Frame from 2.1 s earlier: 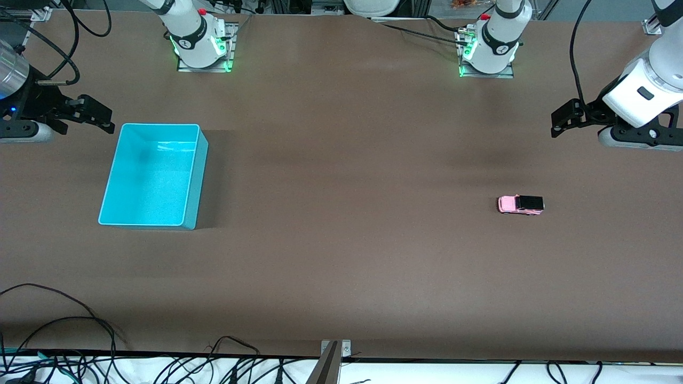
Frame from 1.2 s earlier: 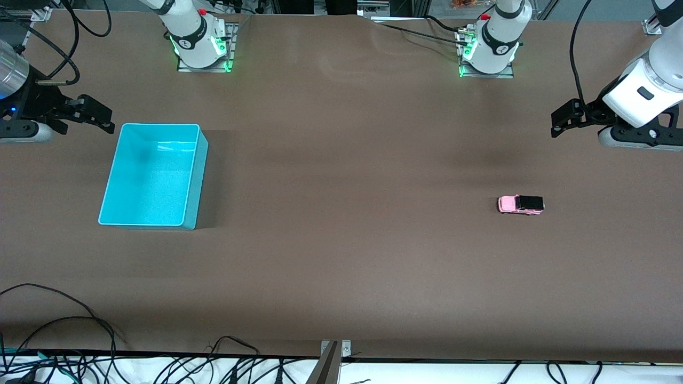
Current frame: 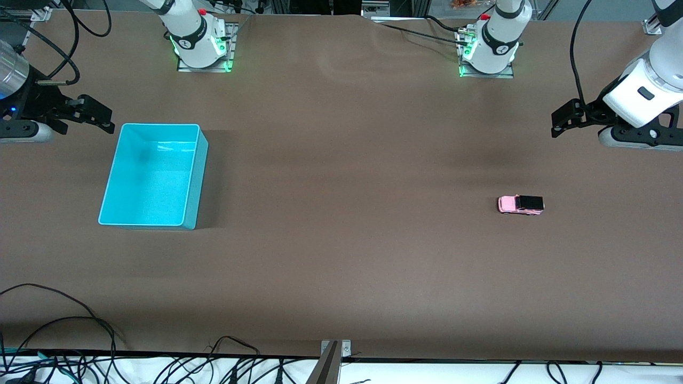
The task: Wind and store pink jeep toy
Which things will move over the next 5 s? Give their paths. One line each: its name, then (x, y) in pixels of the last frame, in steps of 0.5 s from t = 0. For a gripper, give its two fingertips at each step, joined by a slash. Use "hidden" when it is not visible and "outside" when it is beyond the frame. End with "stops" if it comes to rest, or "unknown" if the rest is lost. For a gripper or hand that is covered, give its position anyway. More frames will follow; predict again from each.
robot's left gripper: (554, 133)/(597, 136) (554, 133)/(597, 137) (553, 136)/(595, 139) (554, 135)/(596, 139) (562, 134)/(604, 142) (577, 136)/(613, 157) (575, 146)/(598, 175) (557, 167)/(571, 197) (539, 187)/(544, 216) (532, 192)/(536, 219) (523, 190)/(525, 214)

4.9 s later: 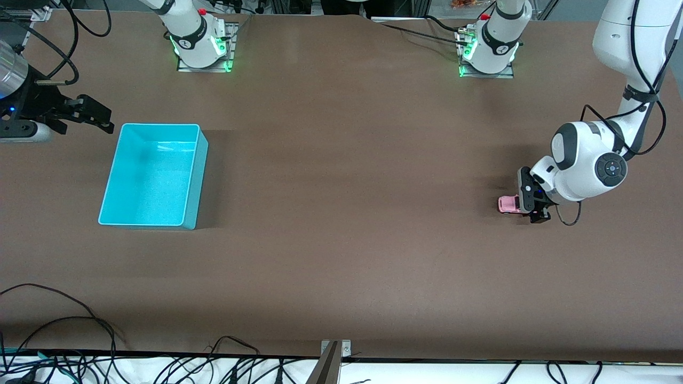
pink toy jeep: (521, 205) (521, 203) (521, 203) (526, 203) (545, 201) (566, 199) (580, 198) (579, 198) (552, 200) (484, 204) (408, 208)
robot's left gripper: (524, 188)/(526, 214) (523, 196)/(524, 210) (523, 196)/(524, 210) (527, 195)/(528, 210) (546, 194)/(549, 208) (571, 192)/(574, 206) (582, 191)/(585, 206) (586, 188)/(589, 207) (590, 180)/(594, 208) (580, 174)/(589, 204) (577, 169)/(591, 200)

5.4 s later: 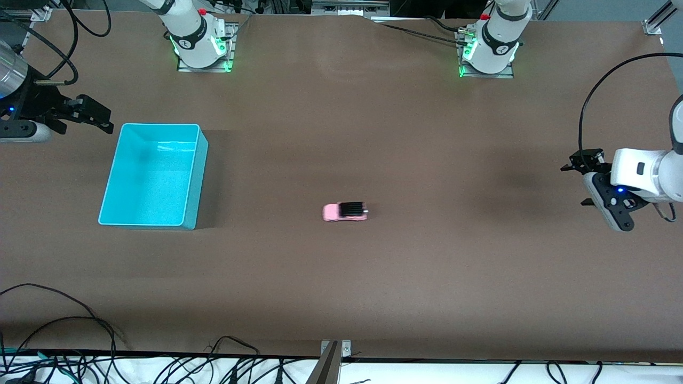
pink toy jeep: (346, 211) (264, 215) (216, 217) (216, 217) (216, 217) (216, 217) (216, 217) (216, 217) (216, 216) (213, 215) (187, 203)
robot's left gripper: (565, 168)/(584, 199) (550, 157)/(576, 185) (531, 150)/(560, 175) (540, 151)/(574, 171) (540, 147)/(577, 163) (553, 137)/(593, 149) (543, 133)/(581, 141) (541, 132)/(580, 140) (540, 132)/(579, 140) (545, 133)/(586, 140) (545, 133)/(586, 140)
robot's right gripper: (66, 130)/(109, 129) (66, 130)/(109, 129) (66, 130)/(109, 129) (77, 139)/(119, 135) (103, 182)/(136, 157) (166, 207)/(181, 176) (197, 226)/(201, 196) (212, 231)/(213, 203) (215, 227)/(214, 200) (213, 225)/(213, 210) (181, 214)/(181, 196)

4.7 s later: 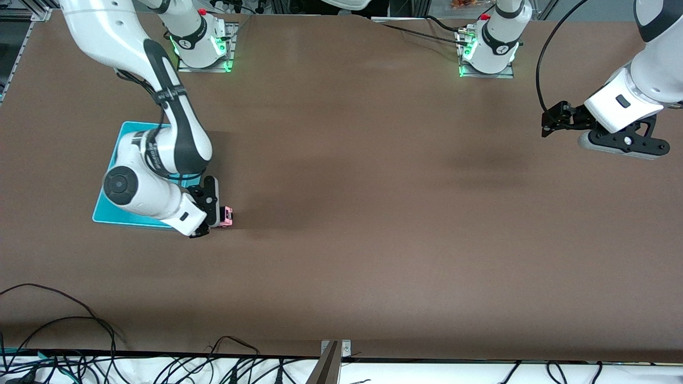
pink toy jeep: (211, 215) (162, 189) (141, 164) (148, 155) (156, 153) (161, 155) stops
robot's right gripper: (209, 224)/(209, 208) (152, 199)/(153, 180) (132, 170)/(134, 153) (144, 156)/(146, 141) (152, 159)/(154, 145) (156, 165)/(159, 143) (140, 181)/(146, 152) (111, 179)/(133, 150) (69, 156)/(108, 147) (40, 144)/(84, 142) (39, 114)/(82, 111)

